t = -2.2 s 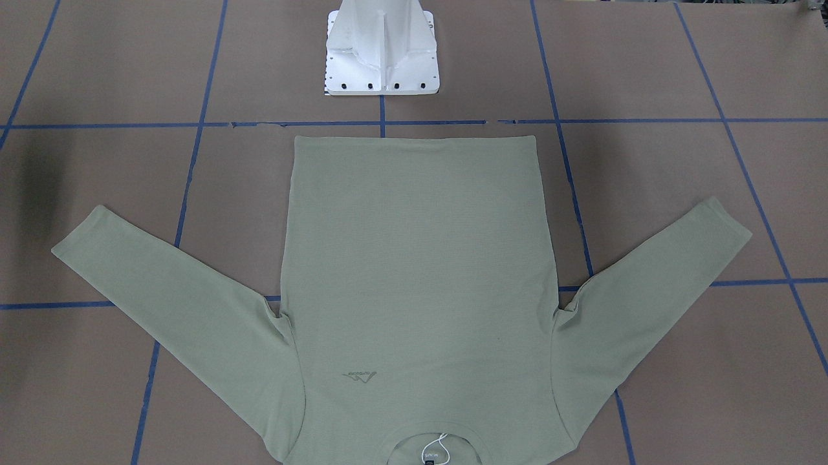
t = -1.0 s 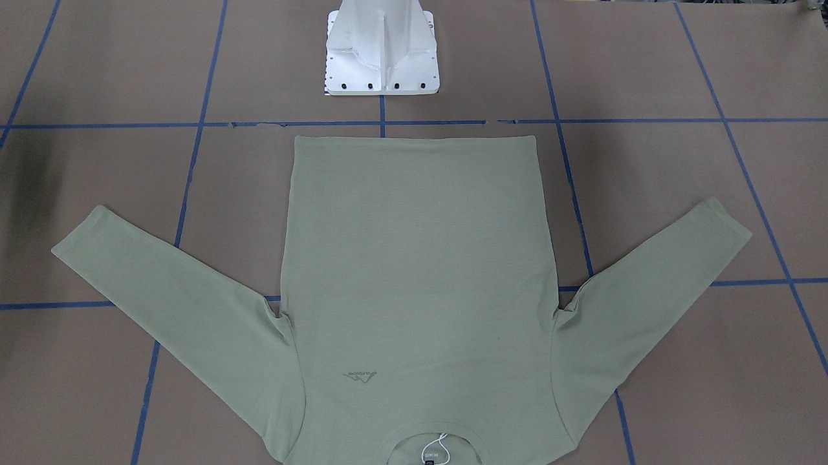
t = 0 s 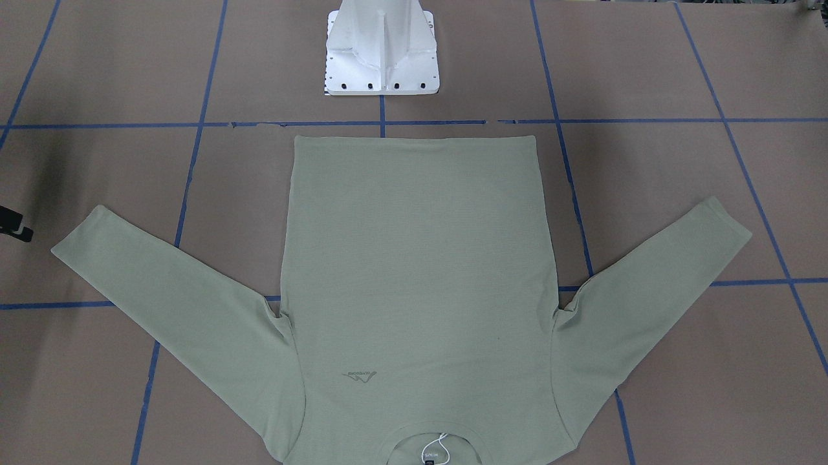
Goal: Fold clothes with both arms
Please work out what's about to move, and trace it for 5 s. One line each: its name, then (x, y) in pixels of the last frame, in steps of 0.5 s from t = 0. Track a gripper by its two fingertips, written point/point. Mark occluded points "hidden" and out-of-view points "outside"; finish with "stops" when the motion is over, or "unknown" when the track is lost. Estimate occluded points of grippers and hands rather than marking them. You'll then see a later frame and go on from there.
green long-sleeve shirt: (417, 310) (417, 310) (417, 310) (417, 310) (417, 310) (417, 310) (418, 310) (428, 310) (437, 310) stops
robot's right gripper: (29, 238)/outside (70, 251)/(33, 243) (63, 254)/(32, 242) (69, 253)/(45, 244) (70, 252)/(53, 246) (69, 248)/(68, 247) (118, 243)/(117, 243) (252, 273)/(251, 273) (421, 286)/(420, 285) (501, 288)/(500, 287) (522, 277)/(520, 277)

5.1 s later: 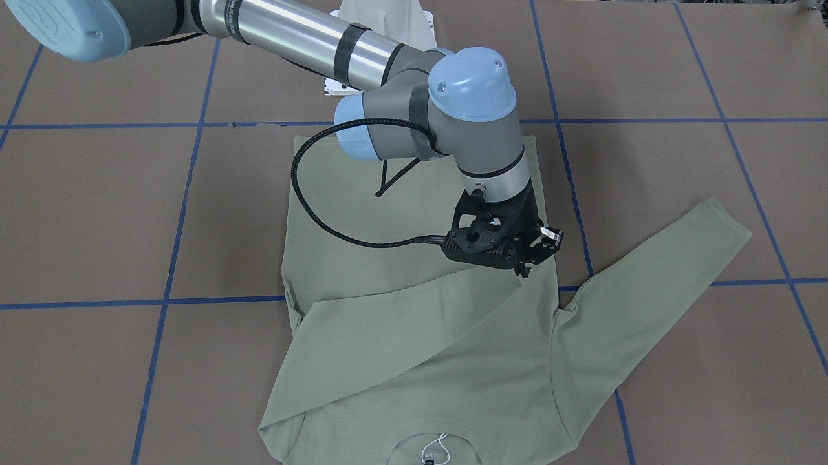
robot's left gripper: outside outside outside/(806, 188) (814, 233)/(772, 227) (785, 238)/(748, 233) (761, 235)/(728, 230) (752, 233)/(720, 228) (749, 231)/(721, 227) (744, 230)/(723, 228) (728, 230)/(727, 230) (693, 227)/(693, 227)
robot's right gripper: (525, 274)/(523, 274) (548, 288)/(522, 284) (568, 291)/(514, 282) (463, 301)/(415, 289) (362, 284)/(321, 272) (339, 274)/(300, 263) (303, 267)/(268, 256) (298, 266)/(263, 255) (300, 264)/(265, 253) (299, 264)/(264, 254) (250, 268)/(219, 256)

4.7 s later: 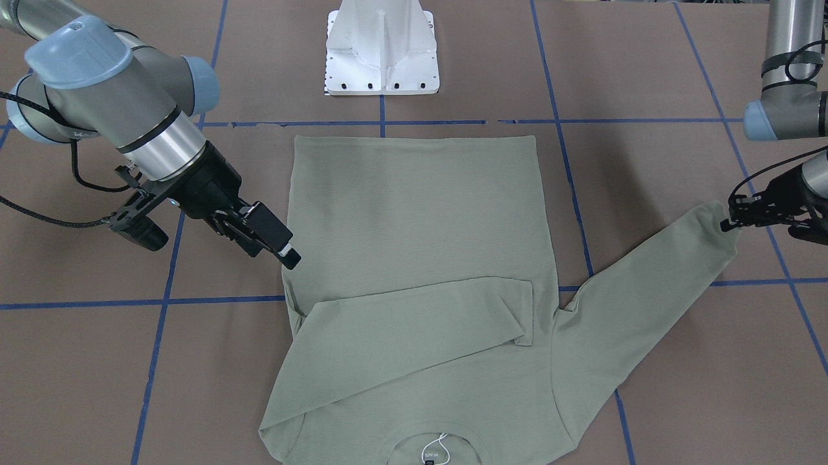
green long-sleeve shirt: (442, 310) (435, 311) (428, 312) (420, 311) stops
robot's left gripper: (721, 229)/(720, 229) (668, 232)/(667, 232) (500, 237)/(499, 236) (338, 265)/(337, 265) (280, 285)/(279, 285) (286, 294)/(272, 293) (324, 263)/(288, 254) (433, 225)/(402, 214) (490, 192)/(457, 181) (498, 192)/(465, 182) (499, 193)/(466, 183)
robot's right gripper: (294, 265)/(259, 255) (216, 265)/(184, 253) (127, 252)/(97, 242) (79, 249)/(47, 240) (73, 249)/(41, 240) (72, 250)/(40, 240) (94, 246)/(62, 237) (218, 202)/(186, 194) (311, 141)/(278, 132) (318, 132)/(292, 121) (312, 143)/(288, 132)

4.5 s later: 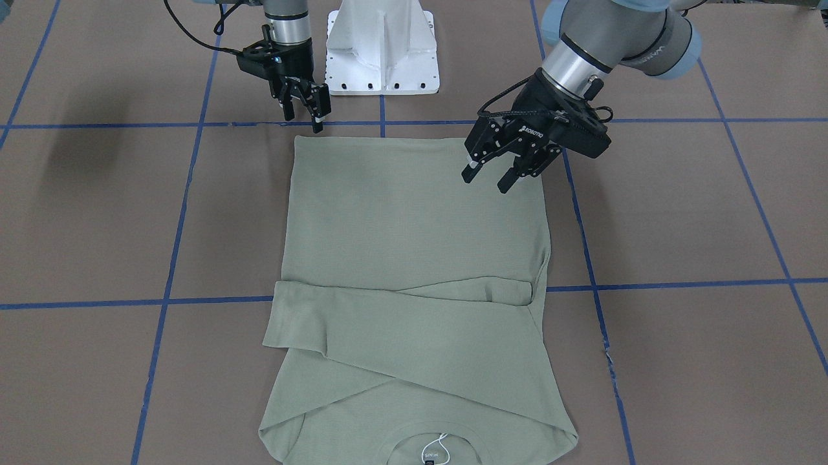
robot's left gripper: (498, 192)/(465, 182) (499, 193)/(466, 183) (500, 194)/(467, 185) (500, 195)/(467, 186) (500, 195)/(467, 186) (500, 195)/(467, 185) (500, 195)/(467, 185) (499, 194)/(466, 185) (499, 194)/(466, 185) (499, 193)/(466, 184) (516, 182)/(488, 179)
robot's right gripper: (318, 133)/(292, 122) (312, 144)/(288, 133) (313, 146)/(289, 135) (314, 150)/(290, 138) (313, 152)/(293, 142) (313, 152)/(294, 143) (314, 149)/(295, 140) (313, 148)/(294, 139) (308, 148)/(296, 142) (303, 144)/(302, 144) (300, 133)/(299, 132)

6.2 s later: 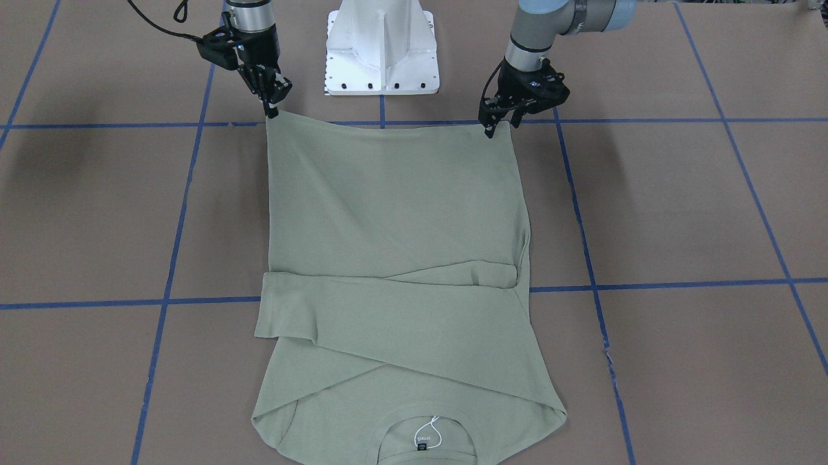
green long-sleeve shirt: (401, 301) (401, 301) (401, 301) (401, 301) (394, 288) (389, 277) (387, 270) (387, 279) (390, 304) (391, 308) (392, 312)
robot's left gripper: (511, 129)/(487, 138) (510, 125)/(487, 134) (508, 124)/(489, 132) (502, 129)/(501, 129) (492, 113)/(491, 114) (474, 71)/(473, 71) (469, 63)/(469, 64) (494, 146)/(493, 146) (524, 234)/(523, 234) (537, 289)/(536, 289) (544, 305)/(543, 305)
robot's right gripper: (273, 118)/(272, 117) (274, 118)/(273, 117) (274, 117)/(273, 117) (274, 118)/(273, 117) (275, 115)/(274, 115) (265, 93)/(264, 93) (261, 86)/(260, 86) (263, 149)/(262, 149) (246, 241)/(245, 240) (247, 330)/(246, 330) (251, 365)/(249, 364)

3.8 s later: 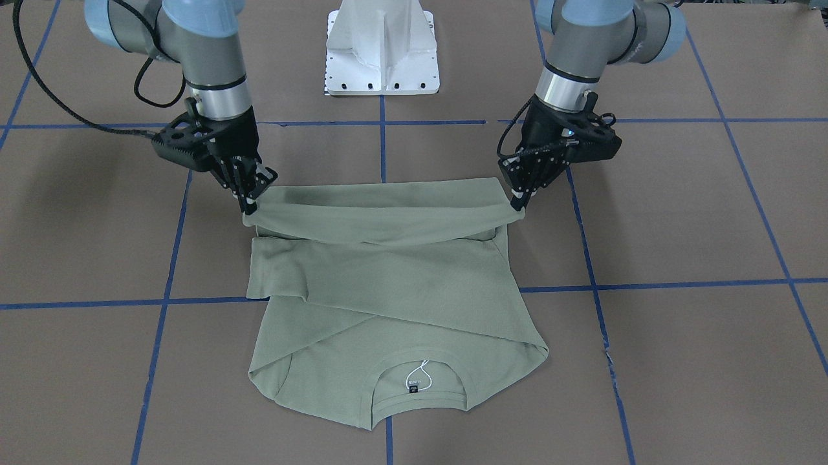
robot's left gripper: (517, 209)/(516, 210) (535, 277)/(534, 277) (542, 301)/(541, 301) (548, 312)/(547, 312) (551, 318)/(550, 319) (563, 325)/(557, 327) (579, 328)/(559, 332) (581, 332)/(562, 335) stops
robot's right gripper: (251, 210)/(250, 210) (243, 308)/(241, 307) (252, 359)/(250, 358) (245, 374)/(243, 373) (244, 383)/(243, 382) (244, 383)/(243, 382) (254, 388)/(240, 381) (266, 330)/(244, 319) (273, 257)/(245, 243) (273, 252)/(247, 239) (265, 244)/(262, 242)

